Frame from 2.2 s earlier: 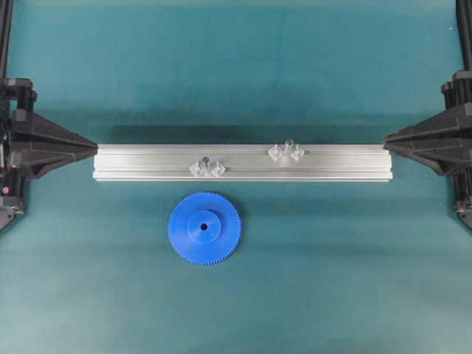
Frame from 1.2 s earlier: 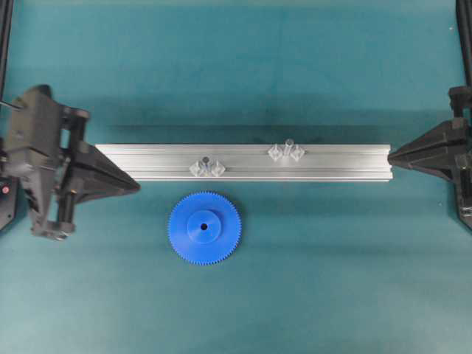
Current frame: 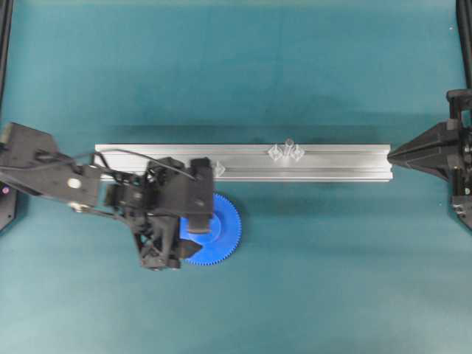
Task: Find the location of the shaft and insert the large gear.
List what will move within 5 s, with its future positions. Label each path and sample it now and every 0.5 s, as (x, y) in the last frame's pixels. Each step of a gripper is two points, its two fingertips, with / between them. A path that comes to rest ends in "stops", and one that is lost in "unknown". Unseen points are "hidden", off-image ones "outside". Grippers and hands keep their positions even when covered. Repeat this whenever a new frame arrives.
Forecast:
large blue gear: (204, 228) (204, 228) (204, 228) (204, 228) (204, 228) (204, 228) (204, 228) (204, 228) (226, 225) (253, 204) (280, 161)
left gripper: (204, 209)/(202, 247) (207, 208)/(204, 247) (207, 208)/(204, 243) (206, 210)/(204, 245) (206, 210)/(204, 246) (206, 211)/(204, 246) (206, 212)/(204, 244) (206, 213)/(205, 242) (228, 209)/(227, 239) (256, 188)/(255, 219) (282, 145)/(283, 176)
right gripper: (387, 156)/(387, 160) (391, 156)/(391, 161) (394, 157)/(394, 161) (395, 158)/(395, 162) (395, 159)/(395, 163) (396, 159)/(396, 164) (398, 159)/(398, 163) stops

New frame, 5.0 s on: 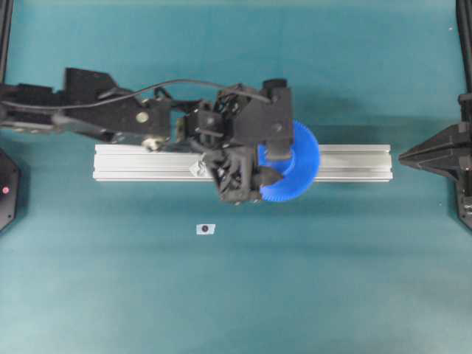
large blue gear: (280, 161) (296, 151) (294, 147) (292, 143) stops
left gripper: (282, 145)/(283, 176) (298, 134)/(299, 167) (295, 129)/(298, 161) (293, 125)/(297, 157) (293, 125)/(297, 157) (292, 125)/(297, 157) (292, 125)/(296, 156) (292, 124)/(296, 155) (292, 120)/(295, 150) (291, 111)/(294, 140) (291, 106)/(294, 136)

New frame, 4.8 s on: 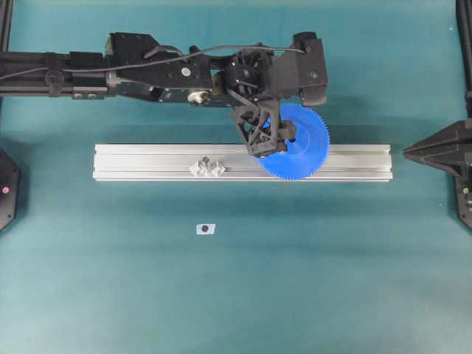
left gripper: (291, 107)/(294, 136) (291, 105)/(294, 134) (291, 124)/(294, 158) (292, 118)/(295, 154) (290, 119)/(293, 158) (276, 122)/(281, 162) (256, 128)/(260, 168) (229, 134)/(232, 174) (209, 136)/(211, 177) (194, 137)/(195, 178) (181, 138)/(182, 179)

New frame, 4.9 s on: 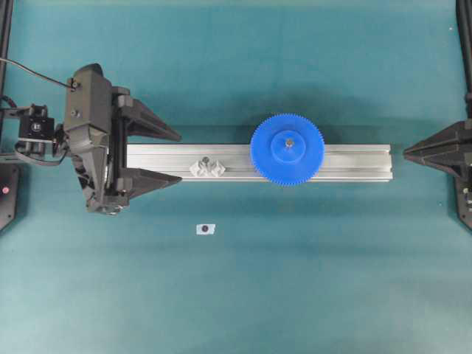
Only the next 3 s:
left gripper: (181, 138)/(182, 179) (179, 139)/(180, 180) (176, 140)/(177, 181) (170, 141)/(170, 181) (166, 141)/(166, 181) (163, 140)/(163, 181) (161, 140)/(161, 181)

